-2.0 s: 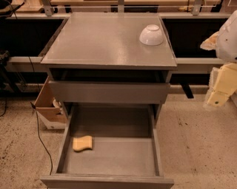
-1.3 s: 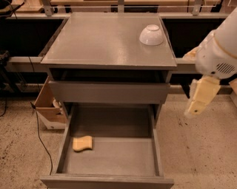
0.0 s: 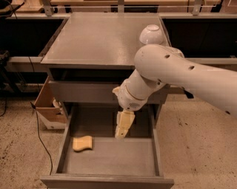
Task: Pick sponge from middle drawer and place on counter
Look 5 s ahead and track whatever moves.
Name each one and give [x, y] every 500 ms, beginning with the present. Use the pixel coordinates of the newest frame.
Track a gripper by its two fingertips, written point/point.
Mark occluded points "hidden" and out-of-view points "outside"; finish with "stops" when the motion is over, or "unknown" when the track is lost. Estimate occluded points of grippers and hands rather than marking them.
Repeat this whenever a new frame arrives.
robot gripper with yellow fingers: [118, 138]/[113, 91] [110, 142]/[108, 99] [102, 143]/[102, 104] [94, 144]/[95, 107] [90, 148]/[93, 114] [91, 149]/[94, 117] [88, 152]/[91, 121] [84, 155]/[88, 125] [81, 154]/[85, 130] [79, 151]/[82, 135] [83, 145]/[87, 132]

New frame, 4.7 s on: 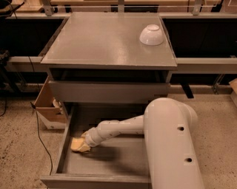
yellow sponge: [80, 144] [89, 138] [97, 132] [102, 128] [106, 120] [108, 101] [104, 80] [95, 59] [90, 51] [88, 48] [86, 45]
robot gripper with yellow fingers: [78, 149]/[81, 136] [86, 143]/[90, 130] [94, 137]/[98, 124] [100, 133]/[104, 120] [103, 126]/[107, 112] [106, 108]/[110, 93] [102, 88]/[106, 70] [93, 67]/[97, 49] [88, 59]/[92, 42] [85, 55]/[89, 40] [83, 51]/[86, 37]

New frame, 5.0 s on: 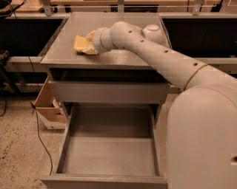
robot gripper with yellow fingers: [83, 51]/[86, 37] [83, 51]/[90, 31] [83, 51]/[93, 26] [83, 52]/[94, 23] [82, 52]/[91, 26] [82, 54]/[90, 26] [91, 43]/[98, 18] [103, 35]/[109, 7] [108, 58]/[116, 21] [112, 79]/[120, 37] [112, 86]/[123, 26]

